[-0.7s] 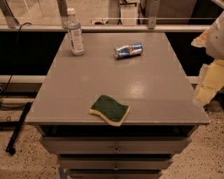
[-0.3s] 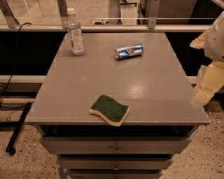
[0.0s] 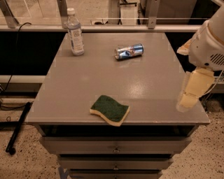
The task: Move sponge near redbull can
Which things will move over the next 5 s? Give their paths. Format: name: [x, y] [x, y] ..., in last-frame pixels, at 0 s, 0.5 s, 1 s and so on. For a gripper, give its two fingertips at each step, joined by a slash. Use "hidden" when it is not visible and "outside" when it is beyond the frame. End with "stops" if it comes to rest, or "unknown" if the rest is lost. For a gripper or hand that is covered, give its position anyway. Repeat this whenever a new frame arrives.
green and yellow sponge: [110, 110] [110, 110] [110, 110] [110, 110] [110, 110] [106, 112] [109, 103] [115, 92] [125, 78] [137, 64] [142, 62]
robot gripper: [181, 110]/[177, 51] [151, 120]/[152, 66] [127, 130]/[134, 78] [108, 137]/[119, 90] [97, 136]/[111, 94] [98, 125]/[109, 102] [103, 112]/[112, 96] [109, 101]/[118, 86] [120, 86]/[128, 71] [131, 71]/[139, 58] [136, 67]/[144, 55]

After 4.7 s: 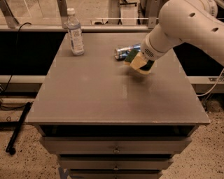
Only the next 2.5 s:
green and yellow sponge: [140, 62] [143, 62] [146, 61] [149, 61] stops
robot gripper: [134, 67]/[142, 56] [137, 67]/[145, 55] [141, 66]/[148, 55] [143, 66]/[152, 53] [143, 68]/[156, 48] [143, 69]/[159, 44]

